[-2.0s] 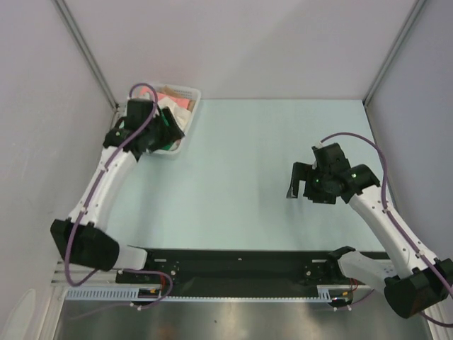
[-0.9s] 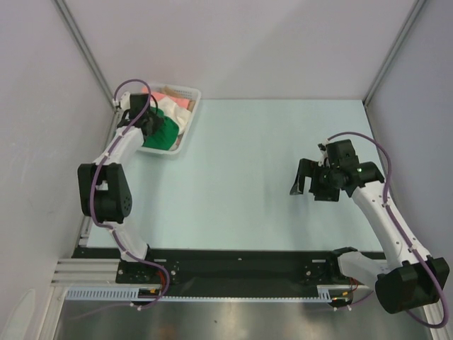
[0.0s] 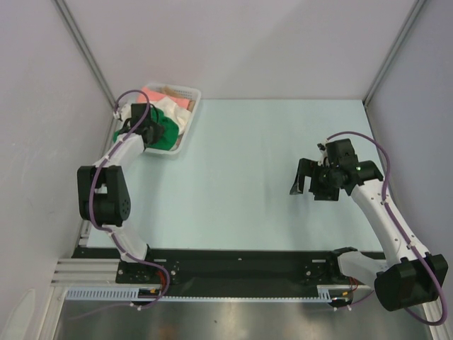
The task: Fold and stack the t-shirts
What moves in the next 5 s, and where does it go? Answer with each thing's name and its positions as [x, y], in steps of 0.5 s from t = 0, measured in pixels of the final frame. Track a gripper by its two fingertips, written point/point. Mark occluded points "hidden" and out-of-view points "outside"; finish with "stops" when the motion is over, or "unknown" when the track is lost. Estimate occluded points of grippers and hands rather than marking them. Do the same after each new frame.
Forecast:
green t-shirt: [153, 130] [160, 129] [195, 107] [238, 175] [251, 194] [249, 192] [335, 130] [311, 176] [292, 203] stops
robot's left gripper: [160, 133]/[161, 133] [168, 136]/[168, 136] [201, 66]/[201, 66] [194, 184]/[211, 184] [226, 191]/[243, 192] [238, 196]/[240, 196] [227, 124]/[249, 125] [194, 151]/[218, 151] [242, 197]/[254, 202] [259, 228]/[268, 237] [262, 221]/[268, 228]
robot's right gripper: [291, 192]/[314, 198] [288, 194]/[311, 198] [284, 184]/[307, 187] [285, 188]/[305, 191] [290, 219]/[303, 226] [295, 217]/[295, 217] [344, 89]/[344, 89] [228, 196]/[240, 198] [308, 174]/[319, 182] [311, 182]/[324, 191] [313, 182]/[326, 191]

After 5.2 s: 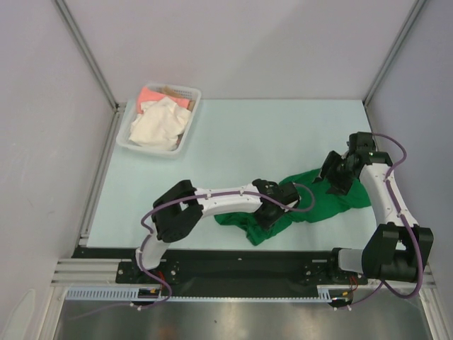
green t-shirt: [292, 203] [282, 198] [274, 197] [272, 198] [272, 198] [272, 198] [272, 197] [272, 197] stops
robot's left gripper: [263, 225]/[263, 226] [231, 186]/[231, 186] [220, 202]/[222, 203] [223, 204]/[226, 206] [221, 203]/[226, 206] [217, 200]/[227, 206] [223, 202]/[224, 202] [221, 198]/[221, 198] [220, 195]/[220, 195] stops
robot's right gripper: [313, 182]/[327, 191] [308, 181]/[326, 192] [322, 176]/[334, 184] [334, 185]/[346, 194] [337, 186]/[345, 192] [335, 183]/[342, 188] [336, 185]/[336, 185] [330, 181]/[341, 189] [337, 186]/[347, 193] [335, 184]/[342, 191] [338, 187]/[338, 187]

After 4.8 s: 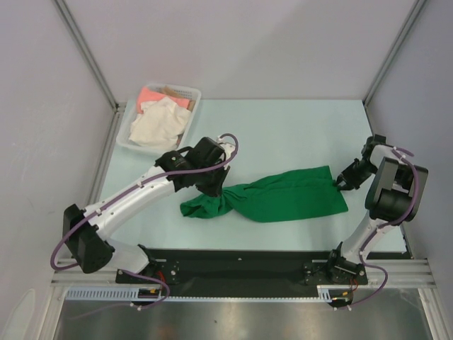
green t-shirt: [273, 195] [271, 192] [295, 134] [285, 149] [284, 189] [284, 198] [284, 198] [271, 183] [203, 96] [178, 132] [233, 178]
robot's left gripper: [220, 193]/[220, 193] [214, 175]/[220, 177] [198, 160]/[219, 163] [186, 147]/[207, 150] [210, 156]/[232, 159] [234, 175]/[254, 178] [239, 171]/[256, 174] [239, 159]/[239, 159] [136, 45]/[136, 45] [116, 14]/[116, 14] [256, 115]/[261, 119]
robot's right gripper: [336, 187]/[338, 190] [336, 146]/[336, 146] [318, 51]/[318, 51] [281, 43]/[281, 43] [318, 121]/[318, 121] [312, 127]/[312, 127] [311, 134]/[311, 134] [308, 138]/[308, 138] [303, 117]/[303, 117] [312, 125]/[312, 125] [323, 203]/[325, 205]

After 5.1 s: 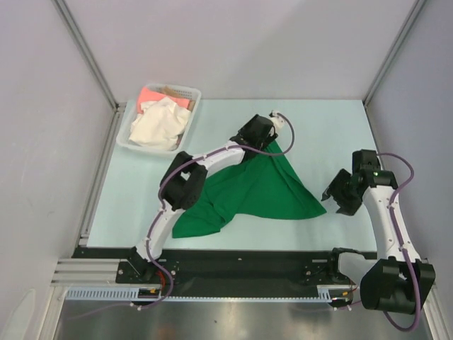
white laundry basket with clothes: [159, 119] [159, 119] [159, 119] [159, 119] [159, 119] [159, 119] [159, 119] [159, 119] [159, 119] [142, 121] [121, 123]
robot's left gripper: [248, 128]/[259, 138] [221, 110]/[242, 120] [202, 206]/[219, 212] [214, 213]/[229, 215] [227, 171]/[227, 171] [196, 136]/[216, 142] [175, 218]/[180, 217] [176, 198]/[189, 190] [206, 115]/[215, 111] [180, 120]/[189, 117] [190, 123]/[204, 119]
robot's right gripper: [323, 200]/[337, 210] [296, 182]/[314, 188] [283, 184]/[294, 188] [283, 193]/[293, 197] [295, 195]/[298, 196] [300, 190]/[314, 199] [312, 187]/[318, 191] [306, 187]/[313, 192] [298, 182]/[306, 187] [303, 182]/[311, 187] [299, 184]/[309, 191]

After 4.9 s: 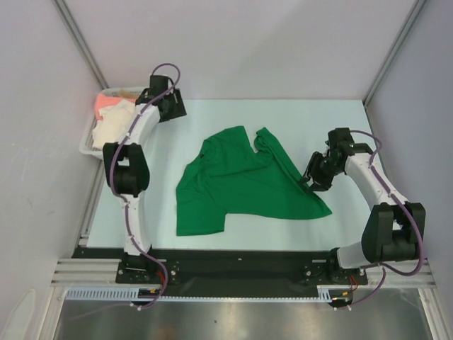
green t-shirt: [244, 183] [244, 183] [244, 183] [244, 183] [244, 183] [248, 181] [248, 181] [248, 181] [251, 169] [241, 138] [242, 113]
robot's left gripper: [171, 119]/[186, 115] [189, 187]/[200, 183] [170, 236]/[182, 228] [174, 237]/[182, 232] [179, 232]/[179, 232] [192, 204]/[192, 204] [195, 200]/[195, 200] [194, 200]/[194, 200] [201, 184]/[201, 184] [170, 96]/[170, 96] [133, 37]/[133, 37]
robot's right gripper: [299, 184]/[308, 190] [310, 189]/[320, 197] [311, 190]/[319, 197] [311, 191]/[320, 198] [314, 195]/[322, 202] [331, 211]/[336, 216] [330, 209]/[335, 215] [327, 213]/[329, 215] [330, 194]/[330, 194] [355, 144]/[355, 144] [392, 93]/[392, 93]

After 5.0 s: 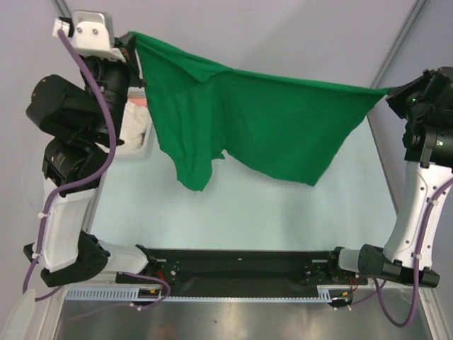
green t-shirt: [242, 112] [234, 125] [258, 180] [280, 213] [282, 200] [283, 196] [281, 186] [280, 189] [280, 189] [279, 190] [277, 186]
robot's left gripper: [130, 33]/[130, 33] [56, 51]/[56, 51] [128, 46]/[128, 46] [233, 120]/[233, 120] [231, 112]/[231, 112] [236, 113]/[236, 113] [225, 87]/[225, 87] [229, 112]/[229, 112] [232, 120]/[232, 120] [222, 132]/[222, 132] [212, 113]/[212, 113]
robot's right gripper: [395, 90]/[395, 90] [442, 108]/[442, 108] [432, 113]/[432, 113] [362, 156]/[362, 156] [359, 138]/[359, 138] [361, 141]/[361, 141] [373, 136]/[373, 136] [365, 142]/[365, 142] [365, 136]/[365, 136] [355, 149]/[355, 149] [348, 131]/[348, 131]

